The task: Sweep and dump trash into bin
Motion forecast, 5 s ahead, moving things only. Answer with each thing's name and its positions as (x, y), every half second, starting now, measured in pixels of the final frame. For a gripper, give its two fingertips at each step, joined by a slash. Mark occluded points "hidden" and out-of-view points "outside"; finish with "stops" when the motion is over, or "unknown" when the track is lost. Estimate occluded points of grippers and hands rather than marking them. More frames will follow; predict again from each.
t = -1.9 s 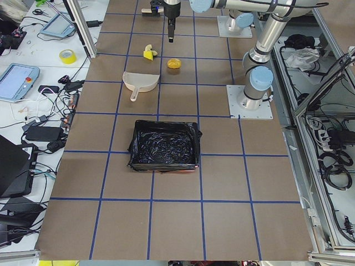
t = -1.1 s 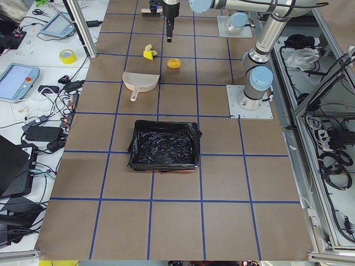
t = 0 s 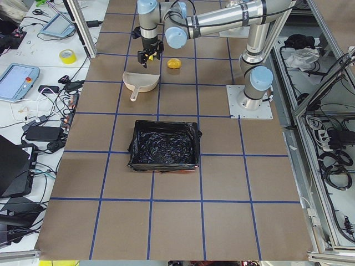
hand brush with black bristles: hidden hidden (156, 12) (156, 11) (156, 11) (155, 11) (154, 7) (157, 15) (159, 22) (162, 31) (163, 38)
robot's left gripper: (145, 68)/(158, 60) (131, 81)/(147, 79) (125, 88)/(140, 90) (126, 93)/(140, 94) (128, 95)/(141, 95) (132, 95)/(138, 95) stops
robot's right gripper: (167, 12)/(167, 6) (169, 14)/(168, 8) (169, 14)/(169, 9) (169, 13)/(169, 9) (169, 13)/(169, 10) (169, 12)/(169, 10) (167, 9)/(168, 7) (169, 14)/(169, 12) (173, 26)/(174, 24) (178, 37)/(178, 34) (177, 42)/(178, 40)

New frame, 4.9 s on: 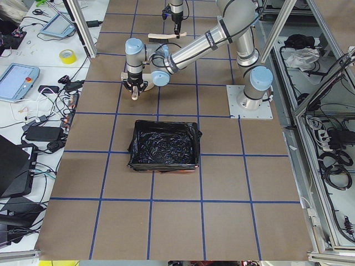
beige dustpan: (138, 83) (138, 83) (138, 83) (138, 83) (138, 83) (138, 82) (138, 82) (139, 81) (142, 80) (157, 78) (167, 79)
hand brush with black bristles: (164, 37) (161, 41) (157, 45) (155, 52) (153, 58) (152, 62) (153, 58) (154, 54) (158, 49) (171, 43) (174, 50)
pale croissant: hidden hidden hidden hidden hidden (147, 70) (146, 73) (145, 76) (148, 78) (161, 76) hidden
robot's left gripper: (133, 94)/(139, 95) (133, 94)/(139, 94) (133, 94)/(139, 95) (133, 94)/(139, 95) (133, 94)/(139, 95) (133, 94)/(139, 94) (133, 94)/(139, 94) (133, 93)/(138, 94) (134, 92)/(140, 93) (151, 89)/(156, 90) (166, 89)/(171, 90)
robot's right gripper: (178, 41)/(178, 39) (175, 44)/(176, 42) (172, 49)/(172, 47) (171, 53)/(172, 51) (168, 57)/(169, 55) (165, 66)/(165, 64) (165, 69)/(166, 68) (165, 67)/(166, 66) (171, 52)/(172, 50) (184, 45)/(184, 43) (190, 50)/(190, 48)

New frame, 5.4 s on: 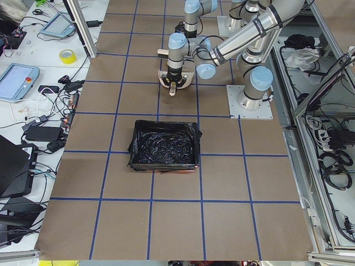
beige dustpan: (175, 80) (176, 80) (176, 80) (176, 80) (176, 80) (174, 80) (169, 81) (162, 85) (166, 106) (172, 131) (174, 148)
hand brush with black bristles: (176, 56) (178, 60) (179, 64) (181, 66) (182, 66) (178, 62) (169, 51) (158, 36) (154, 26) (153, 16) (152, 9)
orange-yellow bread roll: hidden hidden (168, 72) (167, 72) (166, 73) (164, 73) (159, 75) (151, 78) (154, 100) (160, 126) (164, 145)
robot's left gripper: (170, 91)/(175, 91) (172, 91)/(177, 92) (171, 91)/(176, 92) (171, 91)/(176, 92) (170, 91)/(176, 92) (170, 91)/(175, 92) (164, 92)/(170, 92) (161, 101)/(167, 101) (170, 129)/(176, 128) (176, 159)/(184, 157) (176, 168)/(184, 167)
robot's right gripper: (189, 56)/(190, 54) (189, 64)/(190, 61) (192, 68)/(193, 66) (196, 70)/(197, 68) (198, 70)/(199, 69) (191, 65)/(191, 62) (182, 55)/(182, 53) (171, 36)/(171, 34) (163, 17)/(163, 15) (164, 11)/(164, 9) (165, 11)/(165, 9)

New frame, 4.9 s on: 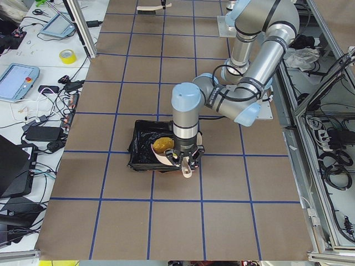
beige dustpan: (177, 150) (166, 143) (155, 135) (145, 120) (137, 98) (129, 75) (134, 79) (137, 82) stops
orange-yellow bread roll: (164, 145) hidden hidden hidden hidden (147, 135) stops
robot's left gripper: (180, 169)/(188, 168) (163, 158)/(172, 156) (147, 139)/(156, 139) (114, 97)/(121, 101) (118, 89)/(125, 92) (128, 92)/(134, 92) (133, 93)/(139, 94) (132, 96)/(137, 96) (132, 96)/(137, 96) (131, 96)/(140, 96) (126, 86)/(141, 86)
robot's right gripper: (164, 11)/(165, 9) (166, 12)/(167, 10) (167, 12)/(167, 10) (167, 13)/(168, 11) (167, 13)/(168, 10) (166, 11)/(166, 6) (163, 2)/outside (163, 1)/outside (168, 3)/outside outside outside

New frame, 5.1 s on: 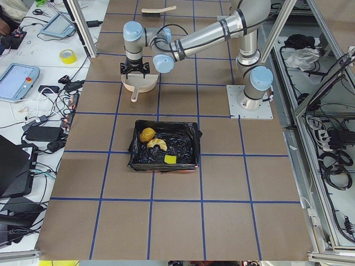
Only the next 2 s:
robot's left gripper: (127, 80)/(143, 79) (144, 59)/(159, 54) (159, 53)/(169, 42) (165, 48)/(167, 38) (163, 43)/(164, 32)

